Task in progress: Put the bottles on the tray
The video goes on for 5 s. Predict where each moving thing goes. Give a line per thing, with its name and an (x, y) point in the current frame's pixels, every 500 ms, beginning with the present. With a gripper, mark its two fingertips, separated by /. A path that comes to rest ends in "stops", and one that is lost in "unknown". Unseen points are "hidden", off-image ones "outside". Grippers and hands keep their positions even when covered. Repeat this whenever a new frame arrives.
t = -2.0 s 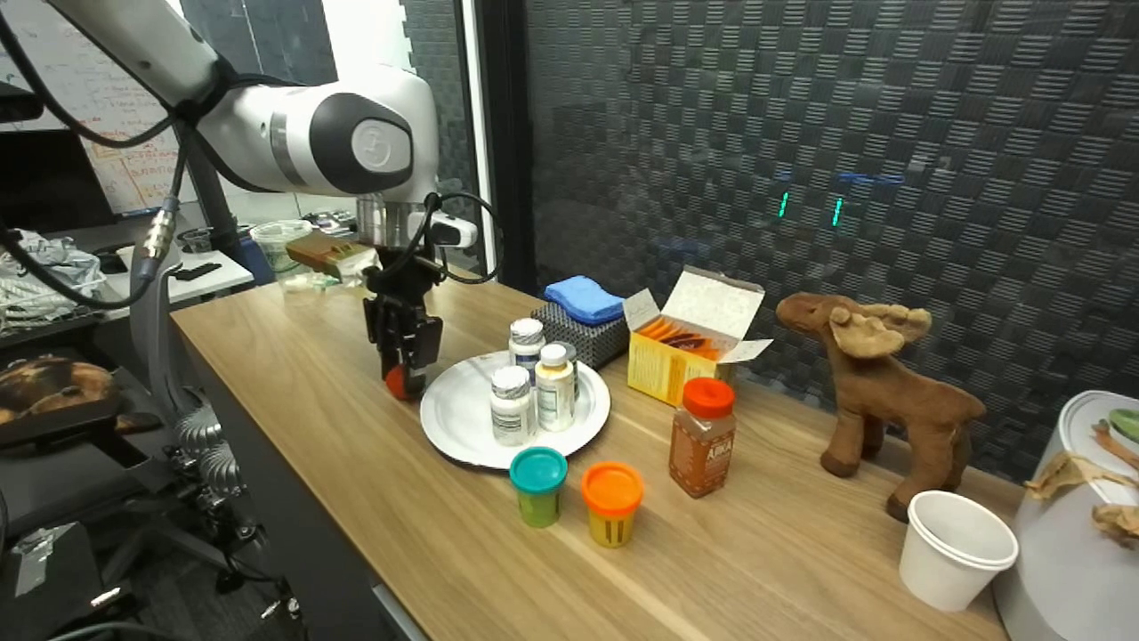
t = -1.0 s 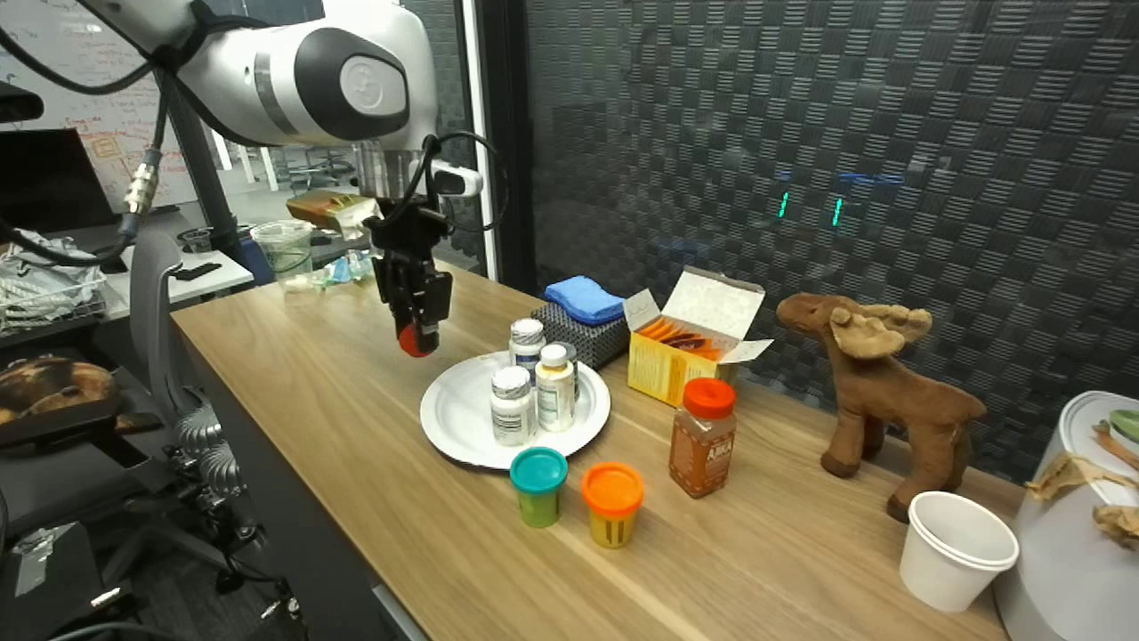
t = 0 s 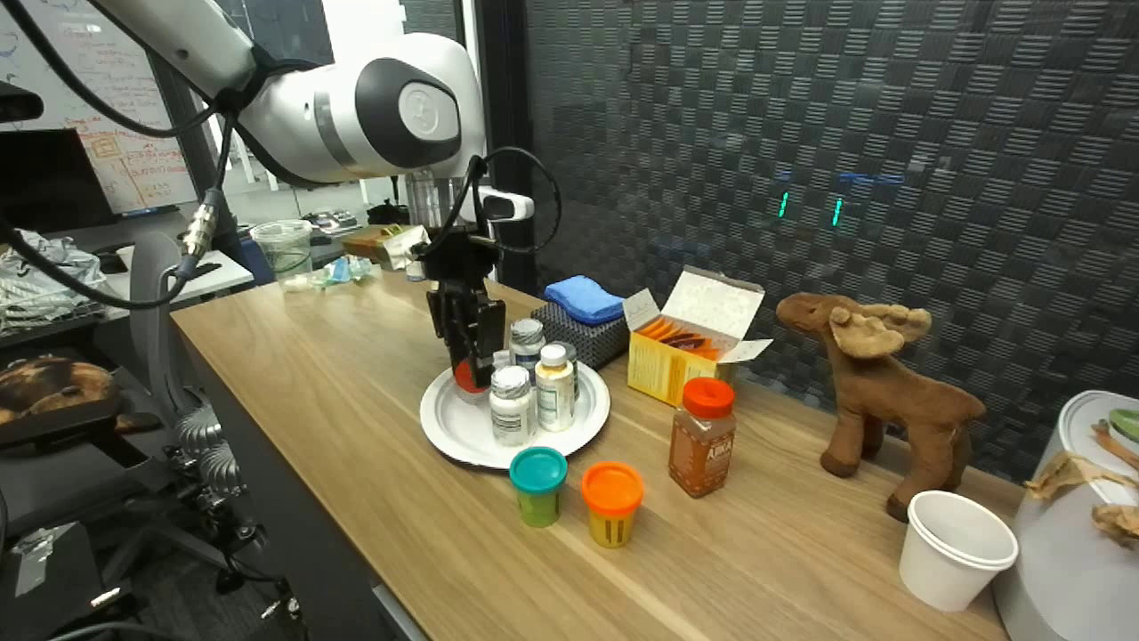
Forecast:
small red round object: (472, 374) (504, 377) hidden hidden hidden hidden hidden hidden hidden hidden hidden
gripper: (484, 385)/(465, 375) (506, 385)/(487, 376) (524, 372)/(488, 363) (509, 328)/(470, 320) (528, 266)/(486, 254) (543, 299)/(508, 266) (529, 396)/(517, 339) (531, 461)/(533, 392) (565, 497)/(569, 426) (599, 508)/(601, 436) (599, 517)/(606, 444)

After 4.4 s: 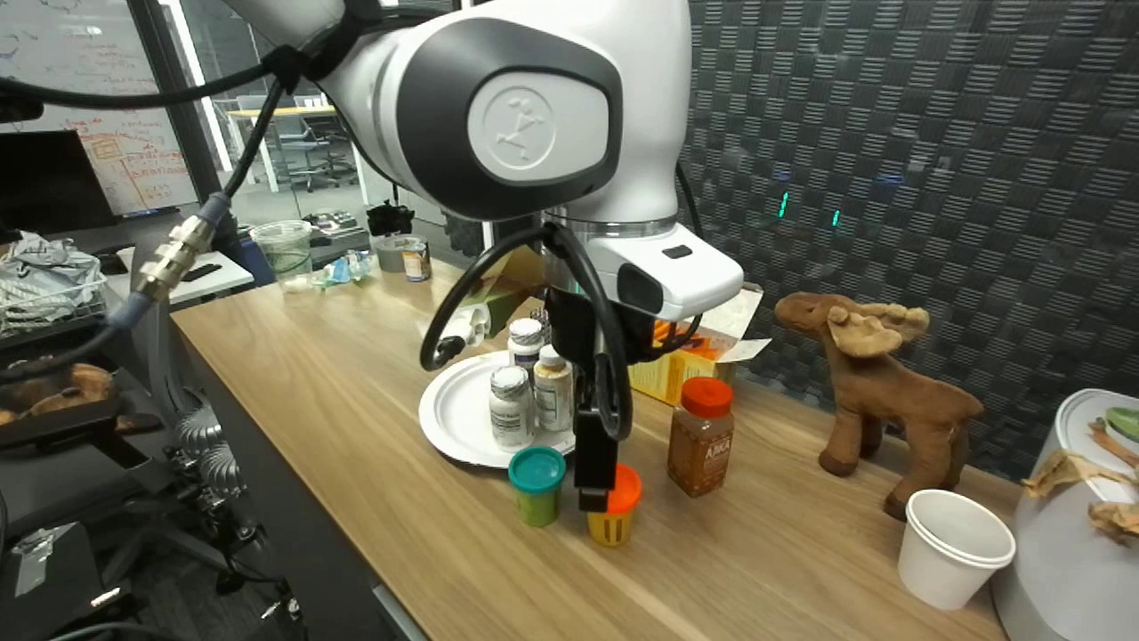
yellow tub with orange lid: (612, 504) (612, 504) (613, 493) (614, 481) (565, 410) (458, 312) (415, 317) (426, 338) (451, 346) (468, 354) (476, 358)
gripper: (595, 509)/(596, 436) (600, 512)/(606, 440) (606, 533)/(613, 466) (608, 523)/(613, 479) (601, 426)/(601, 387) (452, 309)/(452, 286) (404, 318)/(395, 303) (439, 336)/(420, 326) (465, 344)/(443, 334) (484, 353)/(461, 342) (497, 357)/(474, 346)

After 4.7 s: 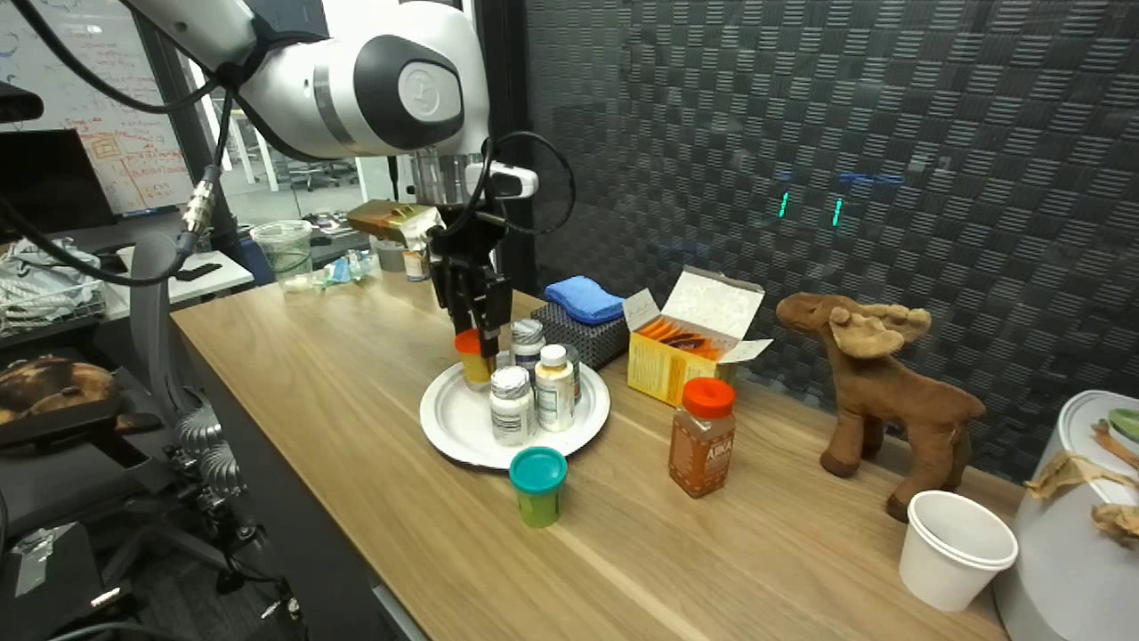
gripper: (491, 355)/(468, 344) (497, 363)/(474, 352) (494, 369)/(471, 358) (496, 364)/(473, 354) (499, 362)/(471, 351) (507, 337)/(466, 322) (540, 301)/(499, 278) (630, 326)/(584, 290) (683, 386)/(633, 338) (711, 411)/(664, 357) (728, 428)/(688, 381)

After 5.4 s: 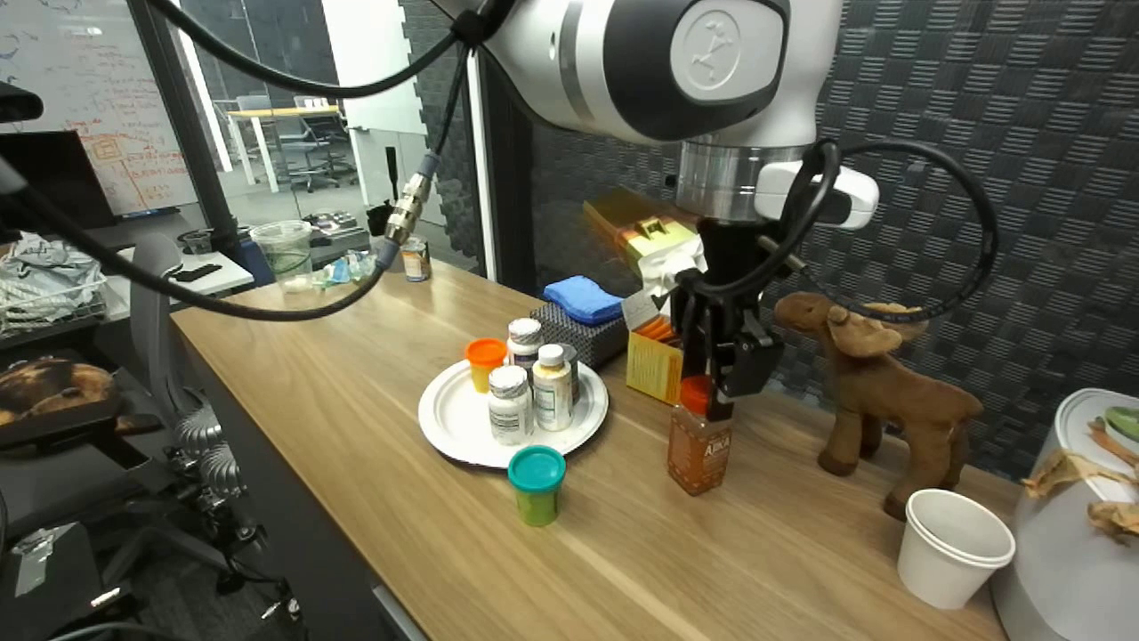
spice jar with red lid: (701, 436) (670, 362) (525, 311) (396, 303) (398, 347) (434, 366) (453, 370) (464, 378) (473, 386) (492, 393) (496, 395)
white pill bottle: (513, 406) (513, 406) (513, 406) (513, 406) (513, 406) (513, 406) (513, 406) (513, 406) (513, 406) (534, 409) (539, 411)
gripper: (719, 420)/(695, 391) (703, 348)/(678, 321) (533, 274)/(517, 259) (380, 268)/(367, 259) (403, 317)/(384, 306) (444, 341)/(422, 329) (462, 342)/(440, 329) (479, 361)/(458, 346) (487, 362)/(465, 348) (505, 366)/(482, 353) (507, 378)/(475, 359)

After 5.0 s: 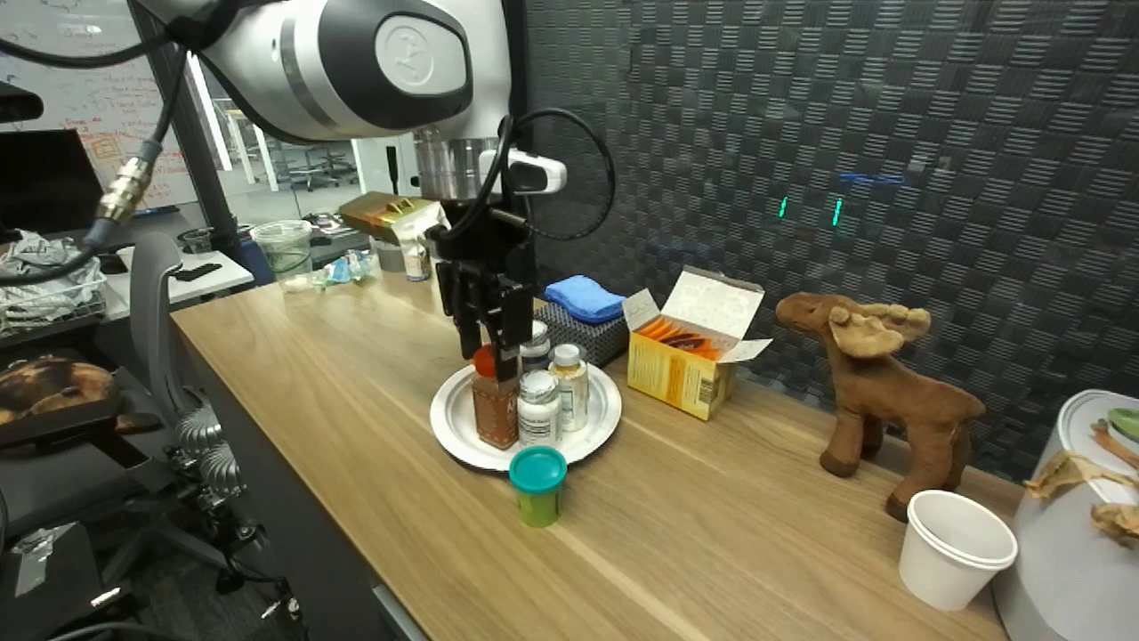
green tub with teal lid: (537, 486) (537, 486) (537, 486) (537, 486) (537, 486) (537, 487) (537, 487) (527, 487) (473, 483) (420, 478) (424, 444)
gripper: (507, 378)/(475, 359) (504, 381)/(462, 349) (505, 371)/(457, 333) (471, 371)/(420, 322) (495, 392)/(439, 348) (543, 444)/(484, 408) (566, 493)/(506, 455) (562, 502)/(523, 476) (549, 503)/(517, 479) (434, 507)/(418, 477) (388, 430)/(379, 406)

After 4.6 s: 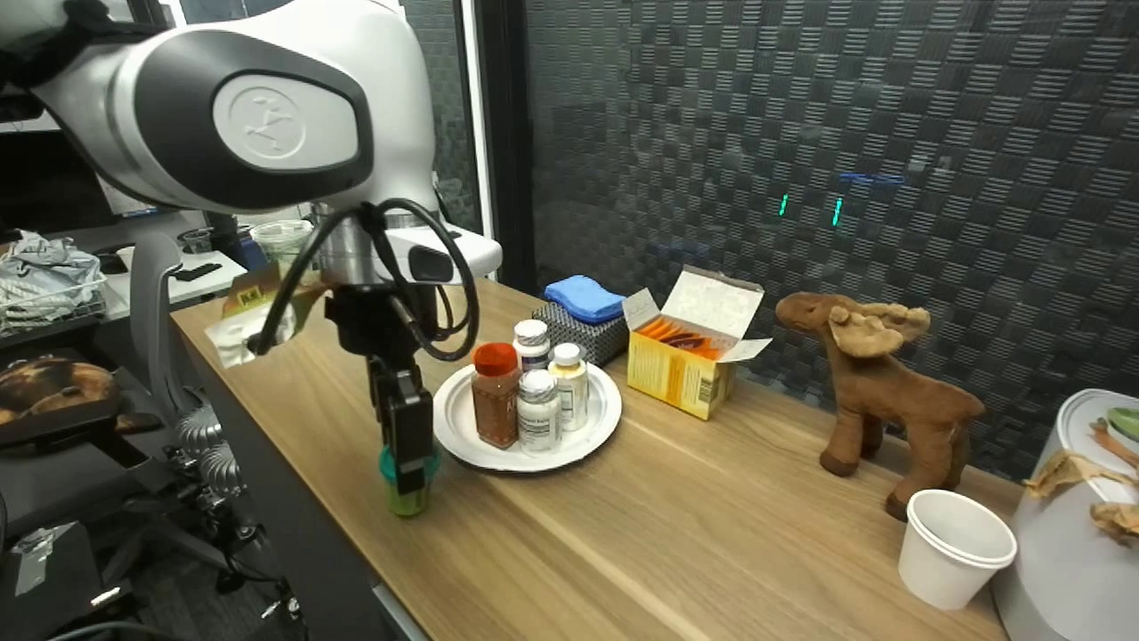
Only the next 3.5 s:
green tub with teal lid: (409, 477) (428, 436) (446, 394) (459, 381) (464, 384) stops
gripper: (417, 492)/(403, 464) (395, 417)/(385, 395) (441, 381)/(431, 362) (469, 382)/(458, 367) (470, 381)/(459, 370) (467, 378)/(448, 362) (444, 342)/(427, 323) (353, 272)/(341, 254)

